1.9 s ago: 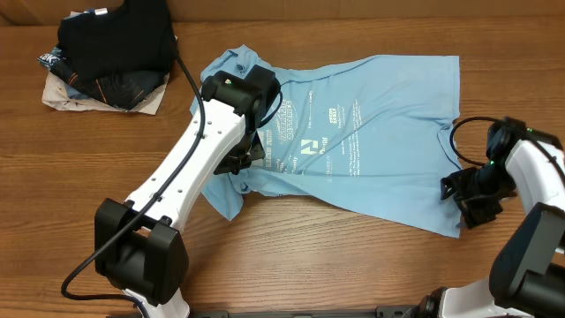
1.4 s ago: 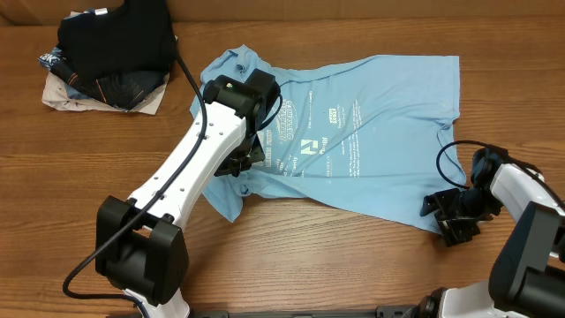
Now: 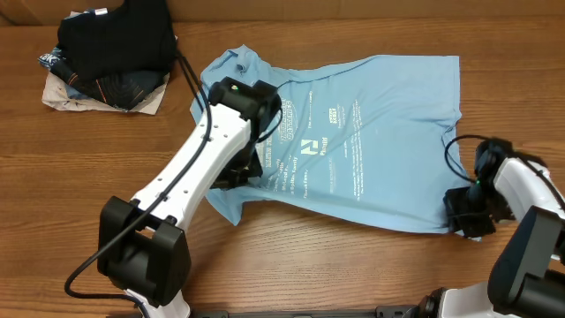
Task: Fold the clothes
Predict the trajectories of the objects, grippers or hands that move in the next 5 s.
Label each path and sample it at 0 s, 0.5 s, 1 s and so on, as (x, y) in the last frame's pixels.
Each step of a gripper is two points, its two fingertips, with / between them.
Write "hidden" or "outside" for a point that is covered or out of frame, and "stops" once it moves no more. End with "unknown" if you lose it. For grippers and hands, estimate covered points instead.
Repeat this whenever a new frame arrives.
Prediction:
light blue printed t-shirt: (335, 140) (329, 134) (324, 129) stops
robot's left gripper: (225, 189)/(225, 189) (240, 194)/(241, 194) (248, 176)/(249, 176) (251, 159)/(252, 159) (234, 143)/(235, 143) (231, 135)/(235, 134) (210, 149)/(247, 145) (232, 184)/(266, 182) (237, 175)/(261, 174) (240, 179)/(254, 179) (241, 170)/(241, 170)
robot's right gripper: (454, 230)/(455, 231) (480, 200)/(480, 201) (476, 172)/(476, 172) (470, 151)/(470, 151) (464, 156)/(464, 157) (452, 142)/(454, 146) (447, 135)/(468, 171) (438, 127)/(463, 162) stops

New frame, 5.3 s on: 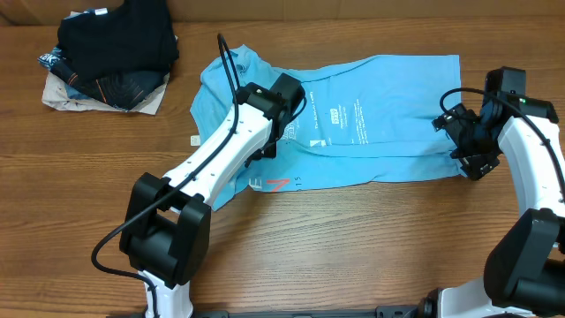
robot's left gripper: (236, 148)/(238, 149) (184, 116)/(221, 113) (187, 145)/(227, 144) (220, 173)/(227, 172) (212, 184)/(218, 183) (211, 192)/(214, 192) (187, 195)/(188, 195) (172, 191)/(173, 191) (208, 169)/(208, 169) (221, 181)/(221, 181) (210, 186)/(210, 186)
robot's right gripper: (436, 132)/(462, 166) (436, 135)/(462, 169) (437, 135)/(461, 165) (443, 162)/(443, 162) (438, 167)/(439, 167) (434, 175)/(434, 175) (441, 174)/(441, 174) stops

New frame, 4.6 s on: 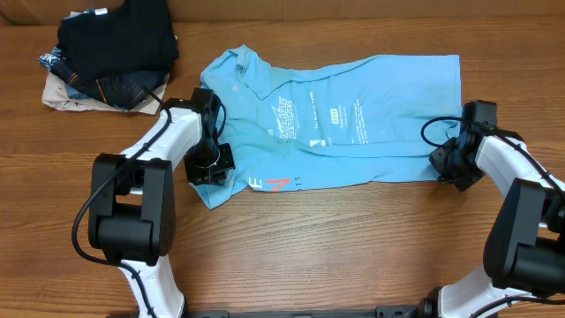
light blue printed t-shirt: (322, 125) (319, 127) (314, 131) stops
robot's left gripper: (221, 184)/(222, 184) (202, 187)/(203, 186) (185, 187)/(185, 187) (170, 187)/(170, 187) (173, 172)/(191, 167) (185, 172)/(208, 166) stops
robot's right gripper: (443, 173)/(443, 173) (446, 174)/(446, 174) (455, 178)/(455, 178) (468, 177)/(468, 178) (432, 143)/(454, 168) (400, 150)/(419, 172) (401, 150)/(412, 166) (400, 151)/(412, 169) (404, 148)/(408, 155) (410, 126)/(419, 140) (441, 129)/(452, 144)

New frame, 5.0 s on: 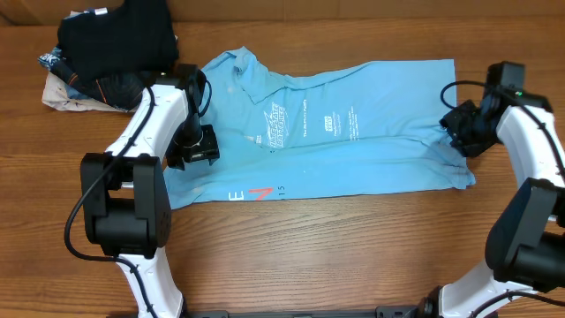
robot's left gripper: (185, 169)/(210, 163) (185, 168)/(210, 163) (185, 168)/(210, 163) (185, 169)/(210, 163) (185, 169)/(210, 163) (184, 168)/(211, 162) (185, 168)/(210, 162) (209, 160)/(213, 159) (228, 163)/(228, 163) (226, 184)/(226, 184) (221, 194)/(222, 194)
robot's right gripper: (441, 129)/(452, 144) (428, 146)/(439, 158) (430, 146)/(440, 159) (433, 141)/(444, 156) (439, 123)/(453, 141) (447, 111)/(460, 130) (454, 98)/(468, 115) (452, 148)/(453, 150) (441, 167)/(442, 169) (440, 168)/(442, 170) (448, 173)/(449, 175)

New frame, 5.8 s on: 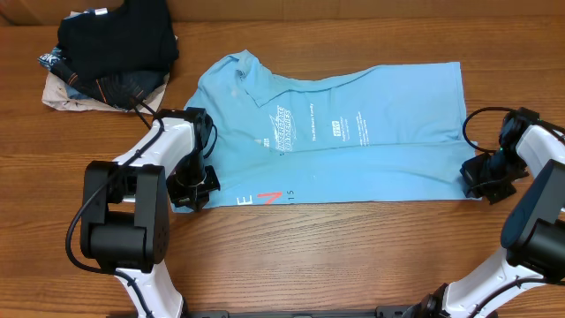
light blue printed t-shirt: (322, 138) (330, 142) (335, 145) stops
robot's left gripper: (197, 210)/(197, 210) (186, 224)/(187, 224) (184, 208)/(184, 208) (205, 134)/(245, 122) (227, 98)/(261, 86) (239, 71)/(273, 59) (244, 80)/(273, 69) (248, 73)/(270, 65) (251, 78)/(268, 72) (256, 74)/(256, 74) (254, 81)/(254, 81)
robot's right gripper: (468, 196)/(468, 196) (477, 207)/(477, 207) (498, 184)/(505, 195) (466, 104)/(492, 136) (455, 97)/(482, 127) (448, 111)/(475, 141) (447, 112)/(475, 141) (447, 112)/(475, 141) (447, 112)/(475, 142) (450, 104)/(477, 133) (467, 59)/(493, 86)

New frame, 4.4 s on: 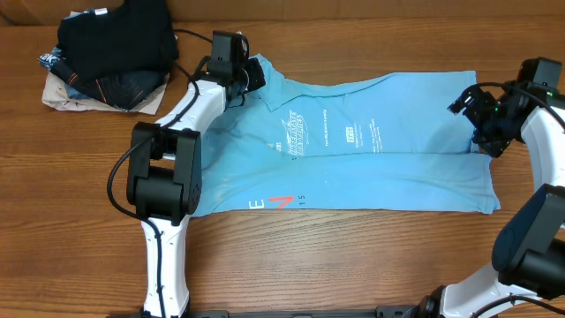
robot's left gripper: (257, 74)/(258, 74) (254, 79)/(255, 79) (254, 85)/(254, 84) (254, 87)/(254, 87) (255, 88)/(256, 88) (256, 88)/(256, 88) (256, 88)/(256, 88) (256, 89)/(256, 89) (256, 89)/(256, 89) (258, 90)/(258, 90) (258, 83)/(258, 83)
robot's right gripper: (449, 109)/(476, 138) (463, 67)/(489, 94) (465, 61)/(494, 84) (461, 65)/(494, 84) (458, 66)/(492, 82) (458, 63)/(492, 79) (453, 69)/(485, 86) (447, 72)/(477, 84) (453, 75)/(472, 83) (466, 80)/(471, 82) (469, 83)/(469, 84)

